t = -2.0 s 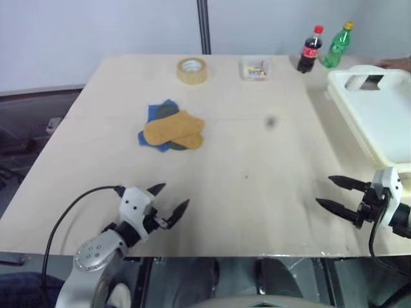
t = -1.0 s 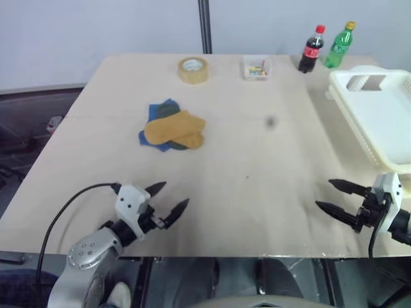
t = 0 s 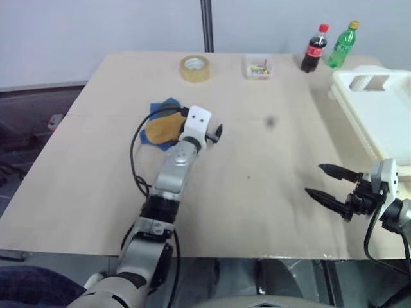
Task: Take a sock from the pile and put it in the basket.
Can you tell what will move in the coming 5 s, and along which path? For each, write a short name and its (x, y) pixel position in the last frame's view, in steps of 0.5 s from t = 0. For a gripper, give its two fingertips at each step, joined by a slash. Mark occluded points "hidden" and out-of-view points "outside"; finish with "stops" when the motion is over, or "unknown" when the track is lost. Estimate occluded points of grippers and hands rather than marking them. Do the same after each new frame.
mustard yellow sock: (176, 126) (176, 126) (176, 125) (176, 123) (189, 137) (220, 154) (244, 153) (253, 156) (257, 157) stops
left gripper: (191, 119)/(222, 124) (187, 126)/(214, 130) (188, 122)/(206, 125) (189, 119)/(197, 121) (198, 133)/(202, 135) (230, 150)/(234, 152) (251, 150)/(256, 152) (263, 154)/(287, 164) (250, 151)/(280, 164) (223, 144)/(250, 154) (196, 136)/(219, 144)
right gripper: (304, 189)/(318, 166) (305, 191)/(319, 168) (304, 193)/(319, 169) (303, 194)/(318, 171) (304, 194)/(319, 171) (314, 198)/(329, 169) (324, 198)/(342, 169) (317, 194)/(332, 167) (309, 191)/(325, 166) (304, 190)/(319, 164) (299, 189)/(313, 163)

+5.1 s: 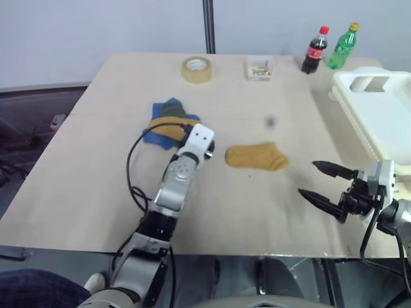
mustard yellow sock: (257, 157) (257, 157) (257, 157) (257, 157) (256, 157) (254, 157) (253, 156) (250, 156) (246, 157) (242, 158) (241, 158)
mustard yellow sock: (179, 132) (180, 129) (191, 126) (230, 128) (227, 128) (225, 128) (223, 127) (223, 126) (225, 125) (227, 125) (232, 129)
left gripper: (190, 134)/(213, 142) (193, 131)/(204, 135) (205, 127)/(209, 129) (240, 128)/(248, 131) (237, 124)/(264, 129) (230, 114)/(261, 120) (188, 116)/(216, 121) (190, 119)/(212, 123) (199, 122)/(213, 125) (208, 125)/(214, 127) (214, 128)/(218, 129)
right gripper: (298, 189)/(312, 162) (297, 189)/(312, 162) (297, 189)/(312, 162) (297, 188)/(312, 162) (295, 185)/(311, 160) (286, 172)/(303, 148) (255, 142)/(275, 127) (243, 132)/(259, 122) (247, 128)/(256, 122) (250, 125)/(253, 122) (255, 126)/(257, 124)

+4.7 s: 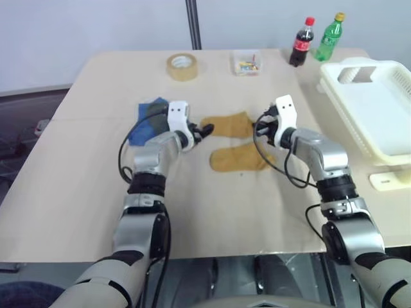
mustard yellow sock: (227, 126) (235, 132) (243, 137) (248, 147) (247, 150) (247, 152) (246, 154) stops
left gripper: (209, 124)/(214, 126) (218, 130)/(221, 131) (226, 136)/(229, 137) (228, 145)/(231, 146) (225, 147)/(227, 148) (223, 149)/(227, 152) (223, 151)/(231, 156) (212, 149)/(226, 152) (195, 145)/(217, 144) (218, 145)/(227, 147) (233, 150)/(235, 152)
right gripper: (252, 126)/(253, 123) (258, 127)/(259, 124) (263, 128)/(265, 126) (269, 139)/(270, 137) (271, 147)/(273, 145) (268, 147)/(273, 142) (257, 144)/(271, 130) (251, 147)/(267, 130) (249, 155)/(263, 138) stops

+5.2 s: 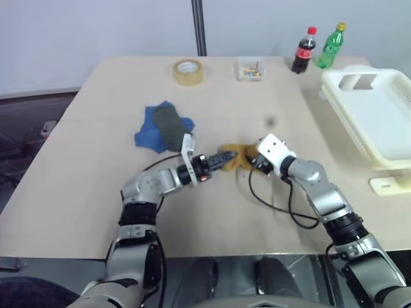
mustard yellow sock: (249, 158) (250, 156) (250, 155) (249, 155) (253, 158) (255, 158) (255, 158) (254, 158) (252, 157) (251, 157) (264, 160)
mustard yellow sock: (249, 156) (249, 153) (248, 153) (247, 153) (252, 155) (255, 156) (255, 156) (254, 156) (252, 155) (250, 155) (263, 158)
left gripper: (236, 152)/(237, 154) (239, 139)/(240, 141) (237, 136)/(238, 138) (236, 135)/(236, 137) (245, 139)/(246, 141) (261, 144)/(261, 146) (259, 144)/(260, 146) (258, 144)/(258, 146) (258, 144)/(259, 146) (248, 158)/(253, 161) (225, 159)/(238, 185)
right gripper: (246, 156)/(260, 139) (247, 157)/(259, 139) (249, 148)/(265, 130) (237, 155)/(250, 133) (261, 151)/(276, 132) (275, 145)/(297, 136) (251, 158)/(270, 148) (254, 162)/(271, 155) (254, 162)/(258, 161) (253, 162)/(256, 160) (265, 166)/(268, 164)

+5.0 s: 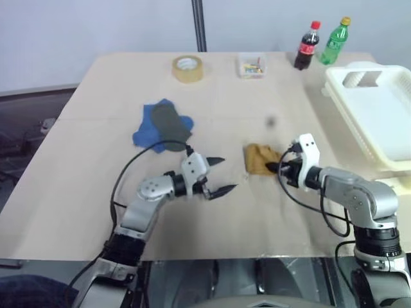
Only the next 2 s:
mustard yellow sock: (264, 160) (296, 148) (371, 109) (387, 116) (389, 116)
mustard yellow sock: (263, 158) (296, 146) (371, 107) (387, 114) (389, 114)
left gripper: (225, 159)/(238, 185) (235, 154)/(249, 180) (250, 137)/(267, 165) (256, 140)/(273, 168) (244, 141)/(261, 167)
right gripper: (265, 166)/(268, 164) (297, 151)/(300, 150) (369, 116)/(372, 113) (376, 123)/(379, 120) (365, 92)/(394, 82)

